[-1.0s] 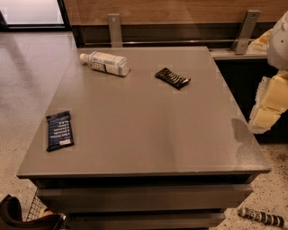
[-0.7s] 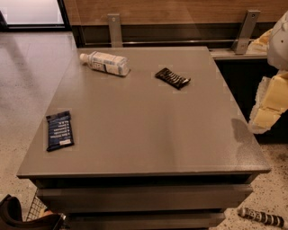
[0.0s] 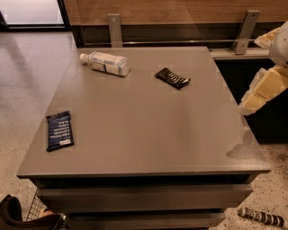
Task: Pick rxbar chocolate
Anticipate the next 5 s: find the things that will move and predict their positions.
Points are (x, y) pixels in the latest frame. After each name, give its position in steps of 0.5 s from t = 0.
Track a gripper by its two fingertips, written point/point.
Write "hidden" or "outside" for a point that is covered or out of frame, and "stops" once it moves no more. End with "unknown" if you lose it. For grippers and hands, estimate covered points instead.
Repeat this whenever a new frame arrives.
robot gripper: (243, 111)/(256, 41) (222, 96)/(247, 40) (203, 77)/(237, 31) (197, 76)/(231, 33) (191, 75)/(226, 35) (184, 77)/(218, 41) (176, 86)/(206, 55) (169, 90)/(196, 60) (162, 93)/(187, 66) (163, 89)/(181, 68) (164, 85)/(175, 71)

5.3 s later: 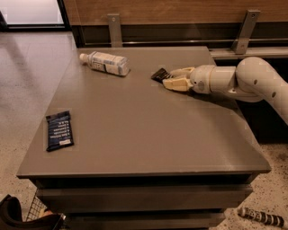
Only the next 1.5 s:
black chocolate rxbar: (169, 79) (168, 78) (168, 71) (167, 64)
robot gripper: (164, 83)/(171, 72) (164, 82)/(170, 72) (165, 75)/(171, 64) (166, 69)/(171, 57)

